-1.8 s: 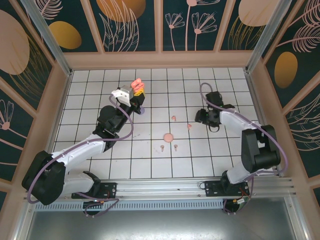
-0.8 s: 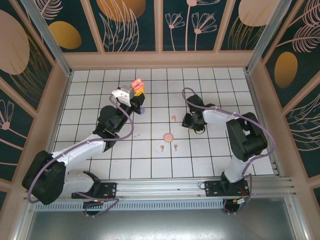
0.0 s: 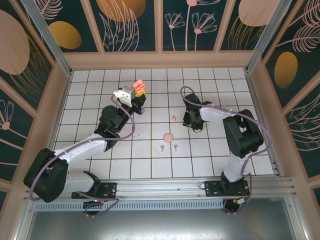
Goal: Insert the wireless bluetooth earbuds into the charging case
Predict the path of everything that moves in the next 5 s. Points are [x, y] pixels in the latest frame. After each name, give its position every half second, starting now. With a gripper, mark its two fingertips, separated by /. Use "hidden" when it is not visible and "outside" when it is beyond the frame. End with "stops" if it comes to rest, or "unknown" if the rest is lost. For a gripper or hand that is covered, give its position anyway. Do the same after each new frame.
salmon rectangular charging case: [138, 86] [139, 87] [139, 89] [144, 96] [145, 94] [144, 91] stops
robot's left gripper: [140, 88]/[144, 89] [141, 88]/[144, 90] [141, 91]/[144, 93] [146, 99]/[149, 101] [146, 95]/[149, 98] [147, 91]/[150, 94] stops
robot's right gripper: [187, 125]/[192, 126] [189, 125]/[192, 126] [187, 112]/[190, 113] [178, 82]/[181, 83] [160, 75]/[162, 75] [143, 85]/[145, 84] [143, 86]/[146, 85] [142, 87]/[144, 86] [143, 88]/[145, 87] stops

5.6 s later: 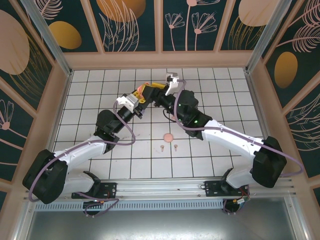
salmon rectangular charging case: [143, 90] [139, 94] [137, 102] [137, 103] [137, 103] [138, 103] [138, 102] [138, 101] [140, 99] [144, 99] [146, 98]
salmon earbud: hidden [142, 94] [139, 103] [140, 103] [140, 103] [141, 103] [141, 102] [141, 101] [143, 99] [147, 99] [149, 98]
robot's left gripper: [146, 91]/[149, 93] [141, 95]/[145, 97] [138, 103]/[141, 106] [138, 103]/[142, 106] [139, 104]/[142, 106] [139, 103]/[142, 106] [140, 104]/[143, 106] [140, 102]/[143, 105] [142, 99]/[145, 102] [146, 99]/[149, 103] [149, 98]/[152, 101]
robot's right gripper: [144, 85]/[152, 84] [172, 77]/[181, 79] [172, 110]/[182, 111] [168, 112]/[176, 110] [170, 117]/[177, 115] [171, 118]/[176, 116] [171, 118]/[175, 116] [172, 113]/[176, 111] [162, 88]/[166, 87] [158, 80]/[162, 78] [154, 86]/[158, 84]

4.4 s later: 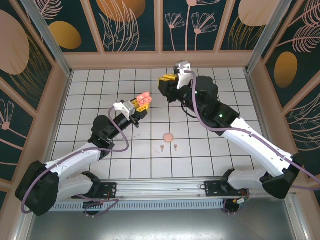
robot's right gripper: [160, 79]/[164, 77] [155, 86]/[159, 84] [152, 90]/[155, 88] [151, 90]/[154, 88] [150, 92]/[153, 91] [150, 94]/[154, 91] [150, 95]/[154, 92] [150, 96]/[156, 92] [150, 99]/[157, 94] [150, 102]/[160, 95] [155, 91]/[166, 85]

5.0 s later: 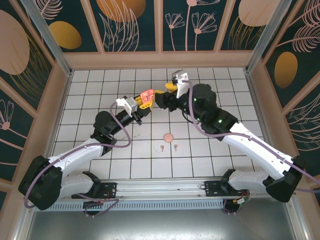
salmon rectangular charging case: [147, 97] [150, 98] [152, 101] [154, 103] [159, 101] [163, 104] [168, 109] [172, 114] stops
salmon earbud: [150, 97] [153, 99] [155, 101] hidden hidden hidden hidden hidden hidden hidden hidden
robot's left gripper: [150, 97]/[152, 101] [151, 100]/[154, 103] [154, 102]/[156, 105] [156, 104]/[158, 107] [159, 99]/[162, 101] [167, 108]/[169, 109] [168, 112]/[173, 113] [154, 99]/[162, 100] [133, 85]/[147, 86] [123, 87]/[139, 87] [120, 91]/[137, 89]
robot's right gripper: [155, 92]/[166, 86] [152, 70]/[153, 69] [149, 84]/[149, 84] [157, 99]/[157, 99] [183, 97]/[186, 98] [183, 107]/[191, 108] [181, 110]/[192, 112] [173, 124]/[185, 124] [166, 133]/[178, 132] [163, 136]/[174, 135] [164, 136]/[172, 135]

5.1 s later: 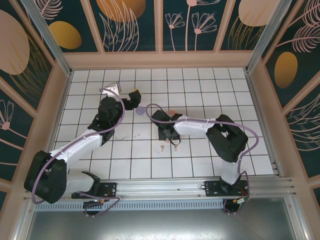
round pink charging case: [169, 137] [168, 138] [169, 120] [168, 106] [163, 102] [160, 102] [157, 103] [157, 103] [157, 103] [159, 101] [164, 101]
robot's left gripper: [120, 92]/[136, 90] [123, 93]/[138, 91] [131, 99]/[143, 100] [141, 104]/[150, 107] [152, 106]/[156, 108] [156, 106]/[160, 108] [158, 104]/[160, 105] [158, 103]/[160, 104] [158, 104]/[159, 105] [158, 104]/[159, 105] [163, 100]/[164, 102]
robot's right gripper: [164, 136]/[172, 135] [164, 135]/[171, 135] [166, 118]/[173, 119] [166, 99]/[172, 103] [162, 96]/[167, 101] [158, 96]/[164, 101] [156, 98]/[161, 103] [156, 98]/[161, 102] [156, 98]/[161, 102] [157, 94]/[166, 101] [177, 93]/[185, 96]

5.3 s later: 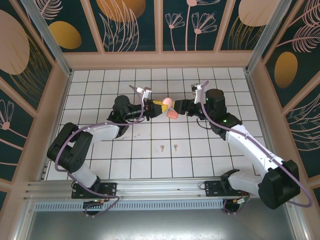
robot's left gripper: [166, 105]/[166, 106] [167, 107]/[168, 108] [167, 106]/[167, 108] [167, 106]/[167, 107] [166, 106]/[167, 107] [166, 105]/[167, 107] [166, 106]/[167, 107] [166, 106]/[167, 108] [166, 104]/[167, 108] [161, 92]/[164, 101] [161, 103]/[162, 111]
robot's right gripper: [174, 103]/[182, 102] [170, 105]/[177, 103] [177, 104]/[183, 104] [174, 102]/[180, 101] [173, 101]/[178, 100] [177, 103]/[182, 102] [172, 106]/[175, 104] [171, 104]/[174, 103] [172, 102]/[172, 102] [175, 102]/[176, 102] [172, 106]/[172, 106]

